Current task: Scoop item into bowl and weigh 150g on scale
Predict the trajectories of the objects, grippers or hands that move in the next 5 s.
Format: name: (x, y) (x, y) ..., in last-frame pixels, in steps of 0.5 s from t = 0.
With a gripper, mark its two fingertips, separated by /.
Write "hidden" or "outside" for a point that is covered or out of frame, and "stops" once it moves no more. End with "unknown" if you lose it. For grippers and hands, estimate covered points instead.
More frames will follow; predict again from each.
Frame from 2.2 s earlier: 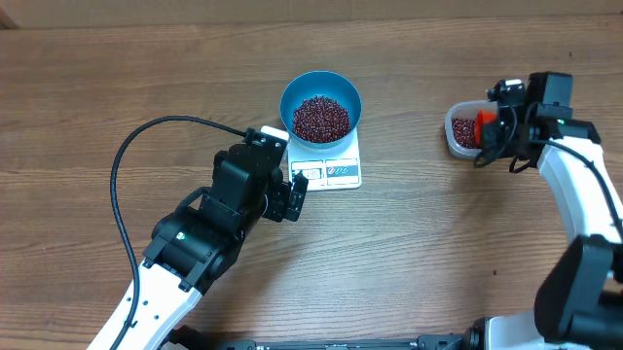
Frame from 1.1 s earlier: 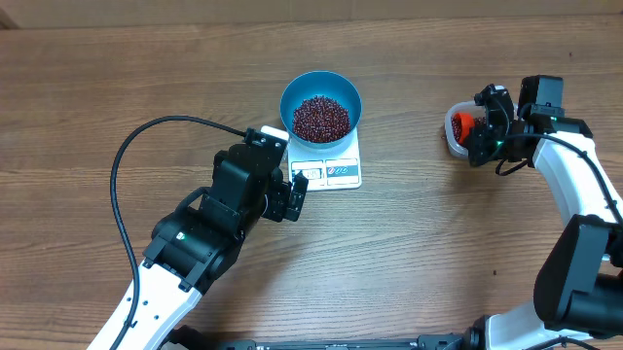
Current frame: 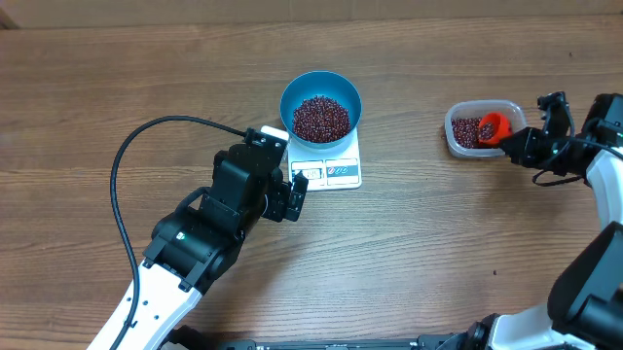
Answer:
red measuring scoop with blue handle: (497, 130) (492, 115) (476, 110) (422, 104) (369, 97) (364, 89) (360, 90) (353, 93) stops
robot's right gripper: (501, 143)/(501, 143) (499, 131)/(499, 131) (486, 127)/(486, 127) (438, 120)/(438, 120) (384, 114)/(384, 114) (376, 106)/(376, 106) (377, 106)/(377, 106) (365, 110)/(365, 110) stops

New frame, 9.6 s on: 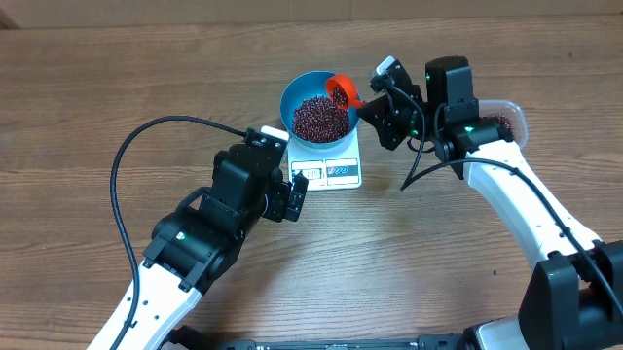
red measuring scoop with blue handle: (346, 94) (343, 95) (355, 92) (363, 91) (360, 92) (355, 94) (354, 93) stops
robot's right gripper: (360, 111)/(360, 111) (357, 113)/(357, 113) (369, 108)/(369, 108) (375, 107)/(375, 107) (371, 109)/(371, 109) (368, 110)/(368, 110) (363, 109)/(363, 109) stops

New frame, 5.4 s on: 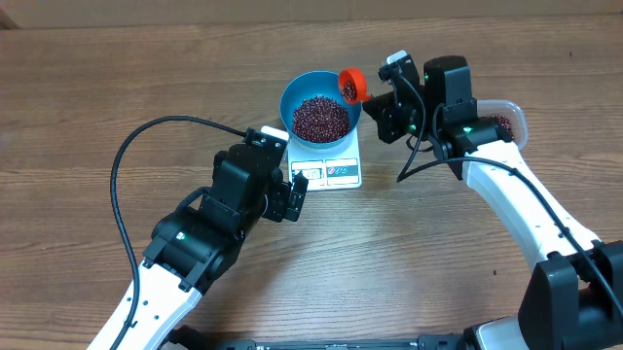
red measuring scoop with blue handle: (357, 88) (354, 94) (365, 94) (435, 88) (492, 102) (517, 108) hidden (483, 109) (374, 91) (353, 105) (347, 107)
robot's right gripper: (367, 106)/(367, 106) (361, 111)/(361, 111) (373, 108)/(373, 108) (447, 103)/(447, 103) (497, 118)/(497, 118) (518, 127)/(518, 127) (506, 128)/(506, 128) (481, 125)/(481, 125) (385, 111)/(385, 111) (364, 121)/(364, 121) (360, 105)/(360, 105)

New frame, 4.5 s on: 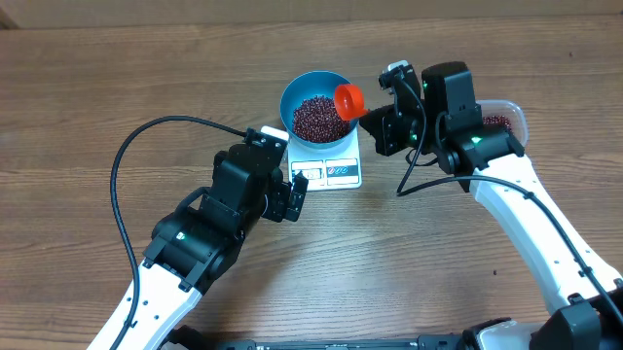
red measuring scoop with blue handle: (353, 105) (347, 107) (341, 109) (335, 110) (330, 107) (331, 103) (332, 103) (334, 101) (332, 99) (331, 97) (326, 105)
robot's right gripper: (364, 121)/(364, 121) (360, 105)/(360, 105) (348, 115)/(348, 115) (341, 130)/(341, 130) (339, 132)/(339, 132) (339, 122)/(339, 122) (341, 124)/(341, 124) (345, 121)/(345, 121) (343, 119)/(343, 119) (342, 116)/(342, 116) (337, 125)/(337, 125)

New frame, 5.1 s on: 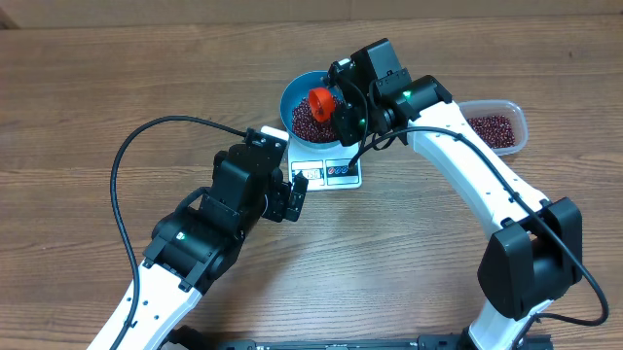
red measuring scoop with blue handle: (325, 107) (324, 109) (377, 107) (431, 105) (484, 103) hidden hidden hidden hidden (469, 135) (467, 138)
robot's right gripper: (334, 126)/(334, 126) (337, 125)/(337, 125) (410, 99)/(410, 99) (487, 112)/(487, 112) (484, 121)/(484, 121) (502, 127)/(502, 127) (513, 140)/(513, 140) (513, 131)/(513, 131) (486, 149)/(486, 149) (465, 148)/(485, 156) (452, 166)/(496, 180)

